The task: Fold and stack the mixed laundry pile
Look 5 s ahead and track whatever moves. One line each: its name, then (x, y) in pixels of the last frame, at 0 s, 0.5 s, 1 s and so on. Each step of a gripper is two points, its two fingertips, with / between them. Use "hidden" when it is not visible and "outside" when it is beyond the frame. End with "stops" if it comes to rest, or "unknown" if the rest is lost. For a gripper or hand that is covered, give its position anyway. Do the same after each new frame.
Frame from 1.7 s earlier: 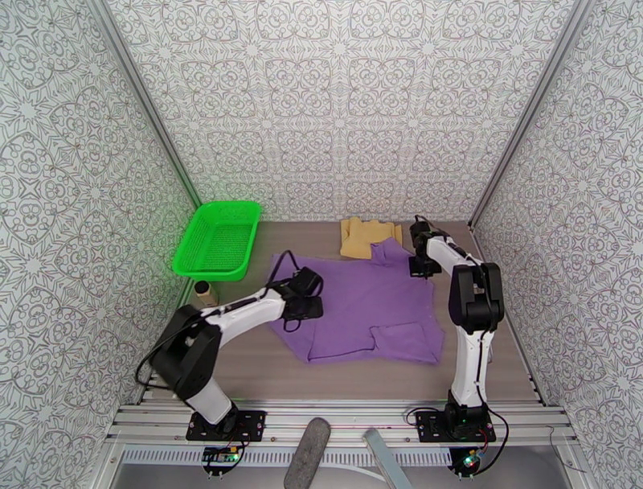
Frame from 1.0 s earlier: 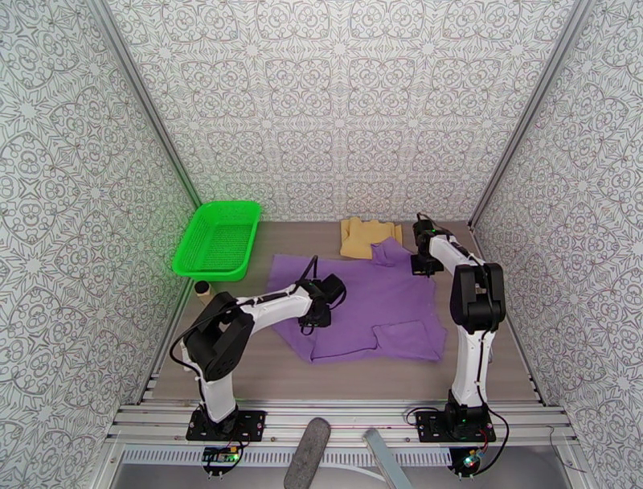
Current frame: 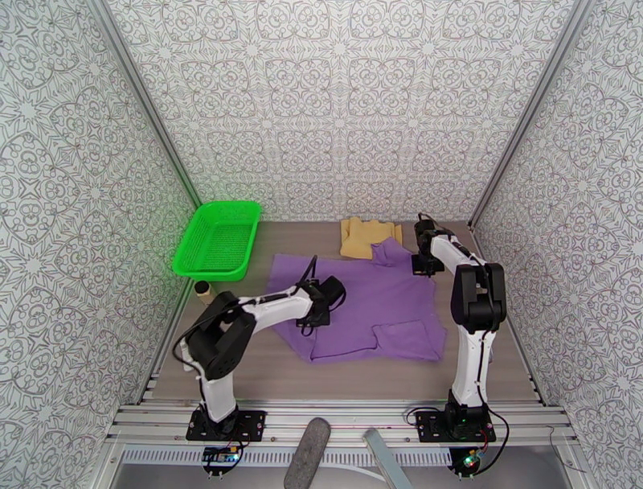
purple t-shirt: (361, 304) (357, 305) (354, 307) (351, 308) stops
left gripper: (318, 326)/(320, 325) (309, 319)/(312, 318) (301, 311)/(304, 310) (292, 304)/(295, 303) (292, 295)/(295, 294) (288, 289)/(292, 288) (284, 290)/(294, 287) (276, 301)/(293, 294) (262, 336)/(283, 326) (259, 342)/(284, 331) (253, 340)/(278, 328)
right gripper: (421, 275)/(424, 275) (421, 271)/(424, 271) (420, 267)/(423, 267) (420, 264)/(423, 264) (422, 276)/(435, 277) (418, 305)/(433, 308) (418, 309)/(427, 312) (420, 305)/(424, 307) (422, 310)/(428, 313) (416, 308)/(430, 312) (414, 286)/(428, 289)

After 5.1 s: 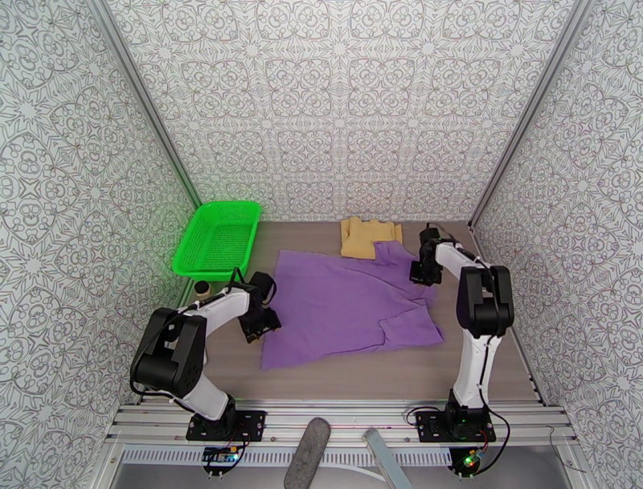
left gripper: (252, 340)/(277, 328) (245, 337)/(271, 325) (245, 337)/(272, 325) (247, 335)/(275, 322) (247, 334)/(275, 322) (248, 334)/(276, 322) (252, 334)/(278, 321) (248, 361)/(270, 346) (249, 377)/(267, 357) (254, 373)/(266, 357) (260, 353)/(266, 347)
right gripper: (414, 282)/(427, 285) (420, 267)/(424, 267) (425, 281)/(439, 283) (422, 305)/(436, 309) (423, 309)/(430, 312) (421, 313)/(425, 315) (420, 324)/(422, 326) (416, 324)/(418, 327) stops

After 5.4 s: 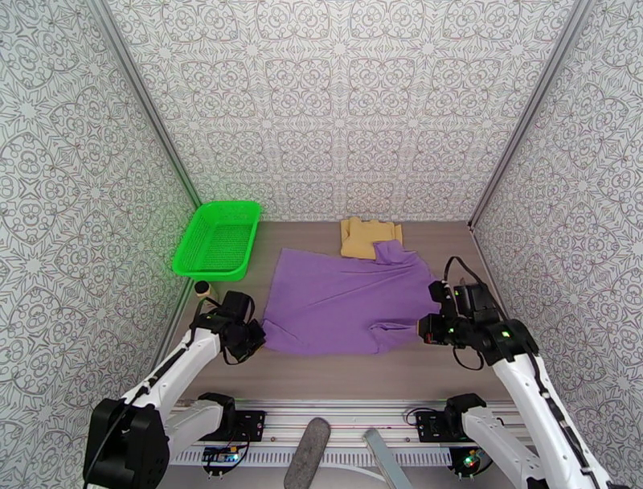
left gripper: (260, 344)/(263, 341) (260, 343)/(263, 340) (258, 346)/(261, 343) (256, 347)/(259, 344) (260, 324)/(263, 321) (265, 319)/(271, 315) (256, 327)/(281, 308) (255, 318)/(283, 301) stops
right gripper: (418, 326)/(419, 330) (425, 327)/(426, 331) (434, 340)/(435, 344) (435, 340)/(436, 344) (430, 310)/(431, 313) (423, 288)/(425, 291) (422, 287)/(424, 290) (421, 302)/(434, 304) (400, 302)/(418, 303) (385, 305)/(402, 306) (384, 306)/(393, 307)

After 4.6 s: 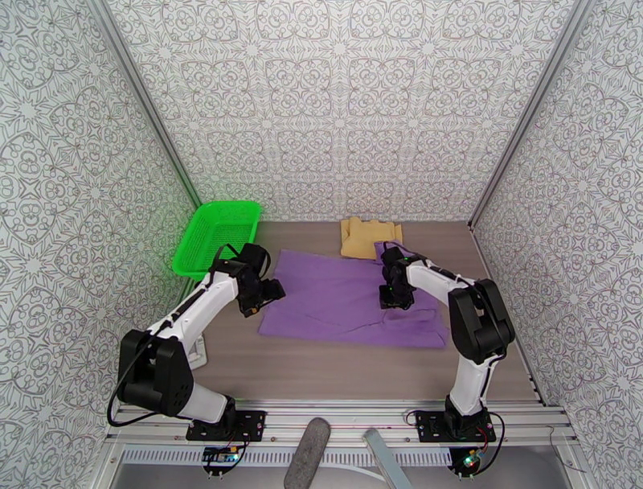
purple t-shirt: (354, 299) (354, 299) (354, 298) (354, 298) (354, 298) (351, 308) (348, 320) (347, 328) stops
left gripper: (251, 314)/(283, 297) (251, 315)/(283, 298) (251, 318)/(283, 301) (254, 321)/(284, 305) (266, 326)/(289, 314) (263, 343)/(286, 329) (257, 363)/(280, 345) (252, 363)/(275, 345) (251, 333)/(273, 319) (249, 303)/(271, 293) (249, 285)/(270, 279)
right gripper: (383, 307)/(400, 308) (385, 306)/(391, 307) (380, 303)/(386, 304) (379, 306)/(386, 307) (392, 329)/(404, 333) (395, 345)/(409, 351) (394, 360)/(409, 368) (392, 355)/(407, 364) (389, 323)/(399, 332) (385, 291)/(391, 300) (383, 273)/(387, 282)

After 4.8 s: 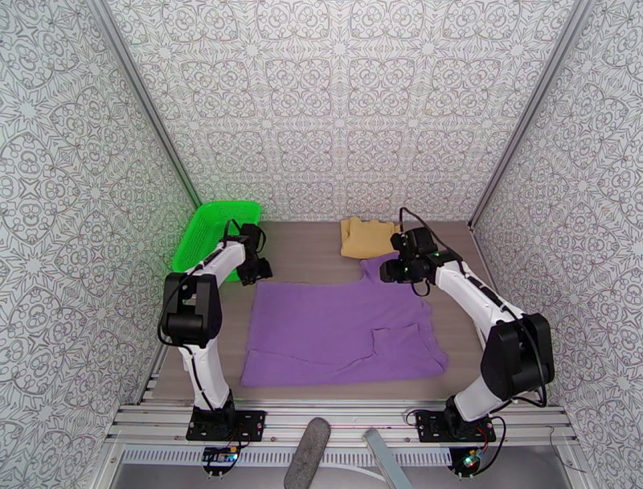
left gripper: (248, 285)/(270, 278) (249, 284)/(271, 280) (251, 284)/(271, 282) (252, 284)/(271, 285) (260, 284)/(273, 285) (268, 285)/(274, 285) (272, 285)/(275, 285) (272, 285)/(275, 285) (274, 287)/(277, 287) (273, 291)/(276, 291) (267, 297)/(270, 297)
right gripper: (383, 272)/(387, 281) (383, 275)/(387, 284) (383, 279)/(387, 288) (383, 283)/(388, 292) (386, 269)/(392, 279) (389, 256)/(397, 267) (390, 251)/(400, 262) (393, 253)/(401, 262) (399, 249)/(402, 254) (403, 257)/(405, 260) (409, 278)/(411, 281)

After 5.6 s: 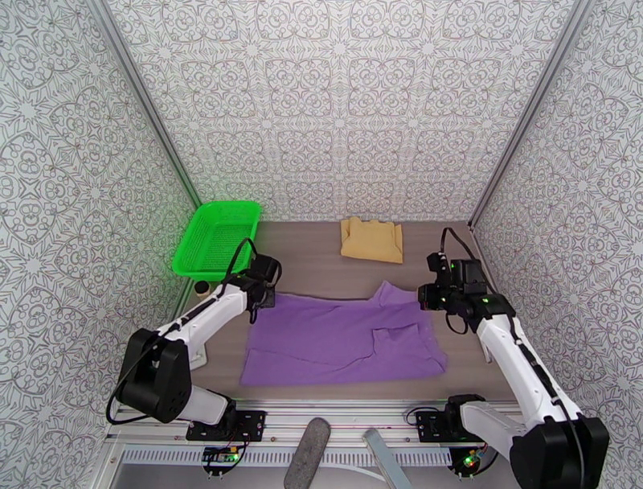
left gripper: (265, 307)/(268, 307) (266, 318)/(269, 318) (257, 322)/(267, 319) (248, 324)/(267, 317) (249, 322)/(271, 313) (248, 321)/(270, 313) (245, 323)/(267, 314) (246, 321)/(267, 312) (244, 312)/(265, 303) (241, 303)/(263, 294) (239, 304)/(263, 295)
right gripper: (418, 296)/(420, 299) (420, 310)/(422, 313) (417, 308)/(421, 315) (399, 300)/(409, 309) (380, 296)/(394, 301) (383, 327)/(391, 334) (381, 307)/(388, 315) (380, 307)/(388, 314) (383, 315)/(391, 321) (387, 323)/(396, 328) (392, 328)/(403, 335)

